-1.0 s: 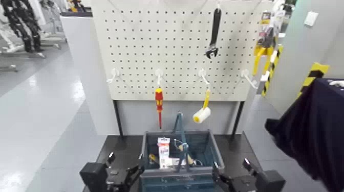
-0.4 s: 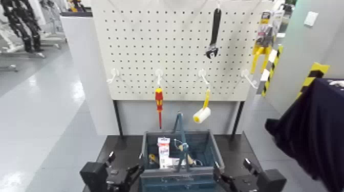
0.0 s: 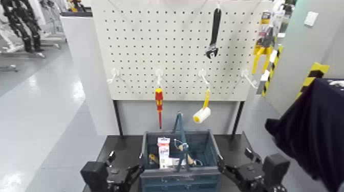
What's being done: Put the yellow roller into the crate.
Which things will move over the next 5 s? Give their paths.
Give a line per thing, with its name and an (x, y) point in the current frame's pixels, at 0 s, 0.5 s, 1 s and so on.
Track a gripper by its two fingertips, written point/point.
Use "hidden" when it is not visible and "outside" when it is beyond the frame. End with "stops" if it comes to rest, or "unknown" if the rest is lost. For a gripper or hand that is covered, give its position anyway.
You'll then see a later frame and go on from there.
robot's right gripper: (219, 160)/(246, 152) (219, 145)/(242, 135) (217, 130)/(239, 119) (213, 119)/(233, 106) (206, 113)/(224, 101) (202, 111)/(219, 98) (200, 107)/(211, 99) (201, 102)/(203, 101) (201, 102)/(203, 101) (202, 100)/(204, 99) (207, 98)/(209, 97)

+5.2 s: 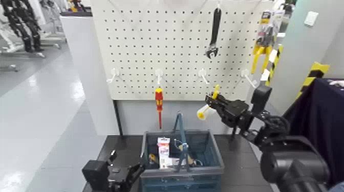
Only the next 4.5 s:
yellow-handled paint roller: (207, 106) (212, 115) (210, 132) (203, 144) (199, 156) (197, 171) stops
robot's right gripper: (208, 98)/(210, 97) (214, 108)/(216, 107) (212, 124)/(214, 124) (203, 135)/(205, 135) (198, 139)/(201, 138) (195, 140)/(209, 135) (198, 141)/(218, 133) (211, 140)/(237, 133) (222, 148)/(251, 142) (228, 162)/(261, 156)

